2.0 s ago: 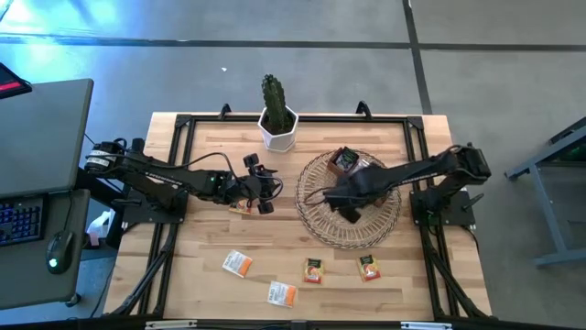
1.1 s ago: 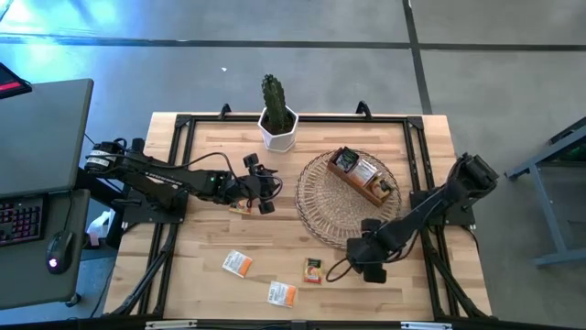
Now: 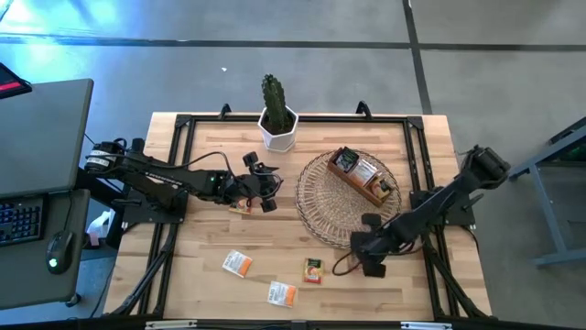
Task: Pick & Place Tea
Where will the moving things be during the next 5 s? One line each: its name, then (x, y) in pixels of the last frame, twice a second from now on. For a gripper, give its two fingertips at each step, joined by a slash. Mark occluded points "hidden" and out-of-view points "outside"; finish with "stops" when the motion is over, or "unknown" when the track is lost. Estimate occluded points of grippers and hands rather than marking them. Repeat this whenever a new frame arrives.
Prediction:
robot's right gripper: (360, 250)/(360, 249) (388, 187)/(388, 187) (387, 176)/(387, 176) (386, 181)/(386, 181) (384, 186)/(387, 182) (315, 222)/(316, 215) (307, 267)/(307, 260) (310, 262)/(310, 255) (313, 255)/(313, 254) (313, 266)/(312, 259) (321, 265)/(318, 253)

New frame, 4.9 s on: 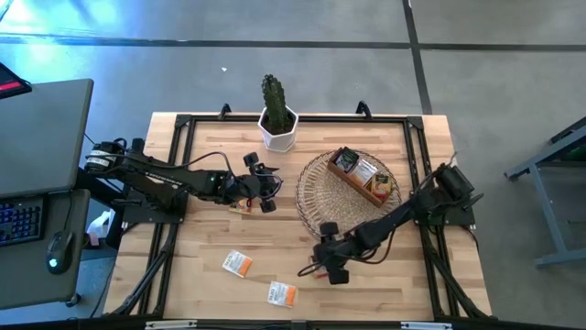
robot's right gripper: (321, 264)/(319, 253) (320, 259)/(319, 256) (346, 200)/(346, 200) (388, 180)/(389, 180) (385, 179)/(385, 179) (387, 187)/(390, 183) (374, 189)/(377, 184) (377, 198)/(377, 198) (370, 186)/(370, 186) (365, 178)/(365, 178) (383, 180)/(383, 180)

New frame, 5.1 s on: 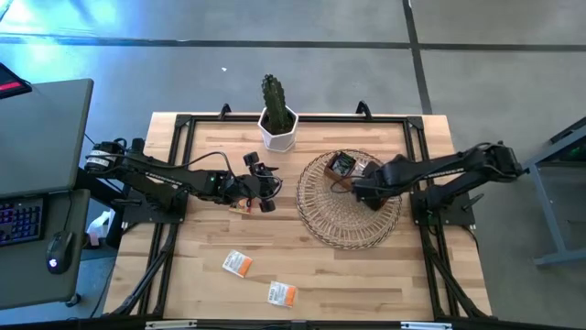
yellow-red tea packet: (241, 204) (241, 204) (241, 204) (241, 204) (241, 204) (241, 204) (242, 205) (244, 207) (252, 205) (260, 204) (265, 213)
white-orange tea packet: hidden hidden hidden (246, 189) (246, 189) (246, 189) (247, 189) (249, 190) (257, 193) (262, 195) (264, 195)
robot's left gripper: (279, 169)/(282, 180) (279, 169)/(282, 180) (279, 169)/(283, 180) (257, 162)/(261, 173) (234, 187)/(240, 194) (227, 196)/(234, 201) (230, 198)/(236, 203) (233, 202)/(236, 205) (251, 202)/(251, 202) (258, 201)/(258, 201) (262, 204)/(262, 204)
robot's right gripper: (384, 180)/(384, 180) (392, 184)/(392, 184) (386, 181)/(386, 181) (322, 183)/(322, 183) (287, 211)/(287, 211) (285, 204)/(285, 204) (284, 202)/(284, 202) (284, 201)/(284, 201) (275, 206)/(276, 201) (272, 203)/(273, 195) (262, 211)/(262, 204)

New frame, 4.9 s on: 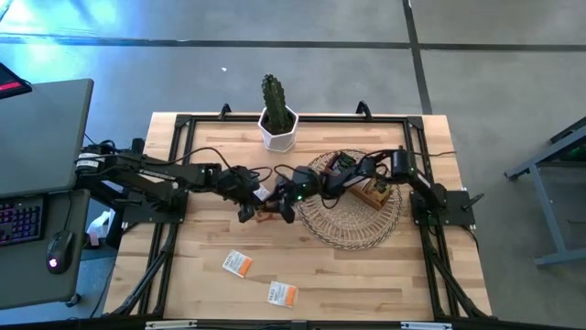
yellow-red tea packet: (266, 212) (264, 216) (264, 217) (264, 214) (265, 212) (266, 212) (270, 212) (272, 211) (277, 203) hidden hidden
robot's left gripper: (262, 204)/(262, 204) (262, 203)/(262, 203) (255, 205)/(255, 208) (258, 204)/(259, 214) (258, 206)/(259, 213) (259, 209)/(259, 209) (269, 205)/(269, 205) (268, 202)/(268, 202) (267, 188)/(269, 195) (265, 180)/(269, 189) (265, 180)/(269, 189)
robot's right gripper: (263, 209)/(263, 202) (263, 210)/(263, 208) (265, 217)/(264, 215) (268, 217)/(268, 208) (269, 214)/(269, 206) (271, 206)/(272, 197) (270, 207)/(273, 201) (271, 205)/(272, 202) (273, 201)/(273, 201) (316, 170)/(316, 170) (359, 177)/(359, 177)

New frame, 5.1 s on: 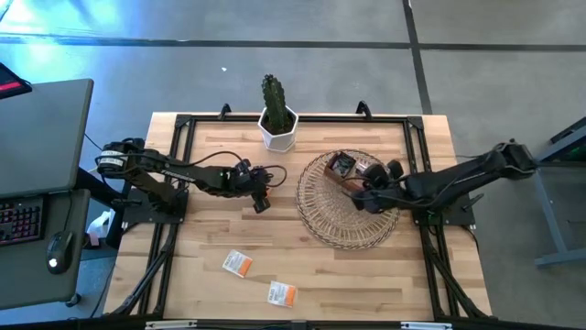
white-orange tea packet: (260, 188) (260, 188) (260, 188) (260, 188) (260, 188) (260, 190) (261, 192) (263, 193) (266, 204) (269, 209) (271, 210)
robot's left gripper: (265, 180)/(269, 189) (265, 179)/(269, 187) (265, 179)/(269, 188) (265, 180)/(269, 188) (267, 187)/(271, 195) (251, 181)/(256, 188) (250, 178)/(255, 185) (257, 183)/(262, 190) (259, 185)/(263, 192) (264, 199)/(267, 205) (266, 203)/(267, 206)
robot's right gripper: (360, 175)/(360, 175) (377, 182)/(377, 182) (377, 180)/(378, 179) (372, 186)/(377, 182) (317, 202)/(318, 195) (282, 194)/(284, 188) (269, 195)/(271, 190) (273, 198)/(274, 193) (276, 209)/(277, 206) (280, 214)/(281, 211) (281, 213)/(281, 210)

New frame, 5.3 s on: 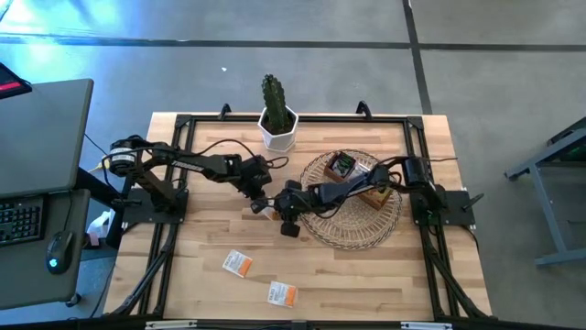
white-orange tea packet: (271, 211) (277, 214) (281, 214) (286, 213) (286, 213) (287, 207) (326, 185) (355, 171) (357, 173) stops
robot's left gripper: (267, 201)/(267, 202) (274, 206)/(274, 206) (285, 206)/(285, 206) (287, 207)/(287, 207) (287, 206)/(287, 206) (286, 197)/(286, 205) (279, 188)/(281, 199) (278, 184)/(280, 196) (277, 181)/(280, 192) (277, 181)/(280, 192) (273, 177)/(276, 188)
robot's right gripper: (279, 214)/(279, 209) (286, 208)/(288, 200) (283, 211)/(285, 203) (288, 211)/(289, 203) (289, 207)/(289, 207) (292, 206)/(292, 206) (341, 167)/(341, 167) (358, 172)/(358, 172) (362, 174)/(362, 174) (360, 176)/(364, 173) (326, 187)/(329, 180)

